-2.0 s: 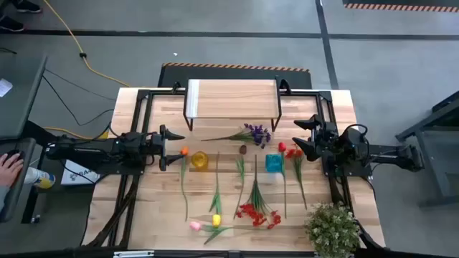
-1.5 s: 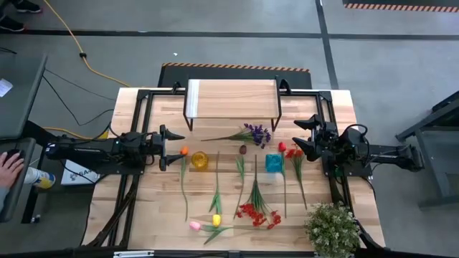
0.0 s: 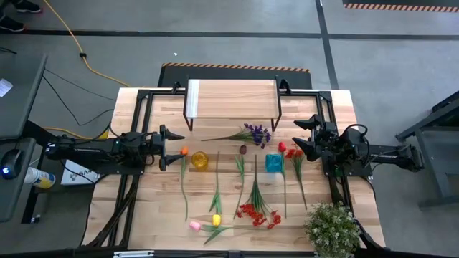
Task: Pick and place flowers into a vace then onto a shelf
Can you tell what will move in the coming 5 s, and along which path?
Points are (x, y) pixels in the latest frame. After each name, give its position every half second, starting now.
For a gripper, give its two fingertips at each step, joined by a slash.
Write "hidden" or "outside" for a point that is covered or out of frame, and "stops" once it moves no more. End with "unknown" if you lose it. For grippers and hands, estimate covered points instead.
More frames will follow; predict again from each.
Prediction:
robot's left gripper: (185, 138)/(185, 157) (185, 138)/(185, 157) (182, 135)/(178, 147) (169, 120)/(163, 138) (191, 122)/(189, 139) (193, 126)/(192, 142) (184, 133)/(186, 144) (163, 145)/(175, 149) (166, 143)/(180, 148) (170, 148)/(186, 154) (172, 155)/(188, 163)
robot's right gripper: (292, 138)/(293, 122) (292, 138)/(293, 122) (292, 138)/(293, 122) (329, 128)/(319, 111) (376, 116)/(362, 94) (375, 113)/(361, 91) (334, 102)/(329, 81) (321, 79)/(326, 64) (324, 68)/(334, 57) (318, 75)/(328, 62) (309, 89)/(319, 74)

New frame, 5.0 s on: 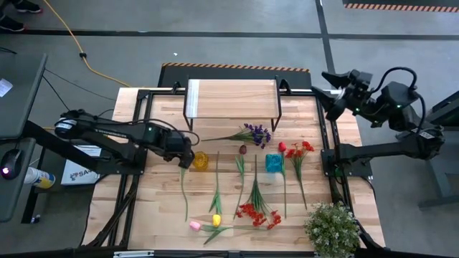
robot's left gripper: (172, 155)/(188, 163) (170, 164)/(186, 171) (174, 172)/(189, 177) (173, 172)/(189, 176) (176, 175)/(192, 179) (174, 174)/(190, 179) (170, 173)/(187, 177) (170, 173)/(187, 178) (172, 173)/(183, 176) (175, 174)/(180, 176) (176, 174)/(178, 174)
robot's right gripper: (309, 89)/(319, 74) (308, 90)/(318, 75) (308, 91)/(317, 76) (306, 94)/(316, 78) (305, 99)/(313, 82) (305, 102)/(311, 84) (305, 102)/(311, 84) (305, 102)/(311, 84) (302, 102)/(308, 85) stops

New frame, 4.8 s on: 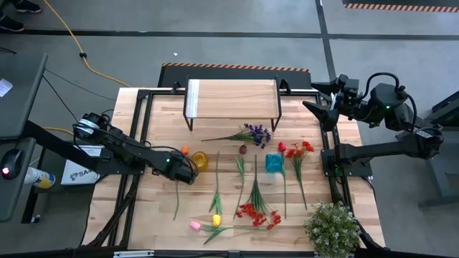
orange tulip: (179, 176) (176, 177) (168, 184) (169, 175) (177, 158) (185, 141) (188, 131) (189, 132) (191, 133) (196, 138) (196, 140)
robot's left gripper: (177, 174)/(178, 174) (176, 175)/(177, 175) (166, 183)/(168, 184) (167, 174)/(168, 174) (182, 157)/(183, 158) (187, 136)/(188, 137) (190, 128)/(192, 129) (191, 130)/(192, 130) (192, 133)/(194, 134) (195, 139)/(197, 141) (195, 142)/(198, 143)
robot's right gripper: (301, 103)/(308, 85) (301, 103)/(308, 85) (301, 103)/(308, 85) (300, 102)/(307, 85) (291, 102)/(298, 86) (290, 102)/(297, 86) stops

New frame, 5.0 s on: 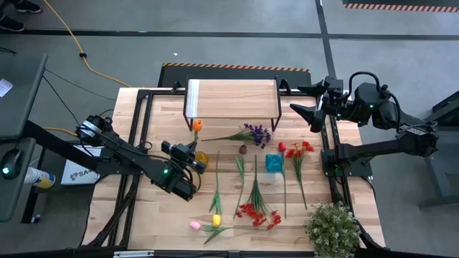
robot's left gripper: (195, 142)/(198, 143) (194, 143)/(198, 146) (192, 145)/(196, 148) (187, 145)/(192, 148) (178, 150)/(184, 154) (183, 164)/(189, 170) (189, 176)/(194, 183) (188, 177)/(193, 184) (187, 178)/(192, 185) (184, 176)/(189, 183) (182, 176)/(187, 183)
robot's right gripper: (290, 105)/(296, 88) (290, 105)/(296, 88) (290, 105)/(296, 88) (290, 105)/(296, 88) (290, 104)/(297, 87) (290, 105)/(296, 87) (281, 122)/(279, 99) (272, 145)/(266, 124) (278, 168)/(269, 147) (264, 187)/(260, 167) (258, 193)/(259, 177)

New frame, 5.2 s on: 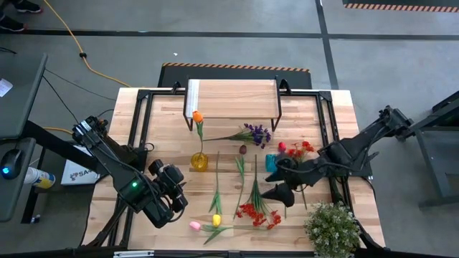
robot's right gripper: (263, 197)/(266, 182) (279, 196)/(289, 183) (282, 194)/(293, 182) (281, 197)/(293, 186) (278, 189)/(290, 182) stops

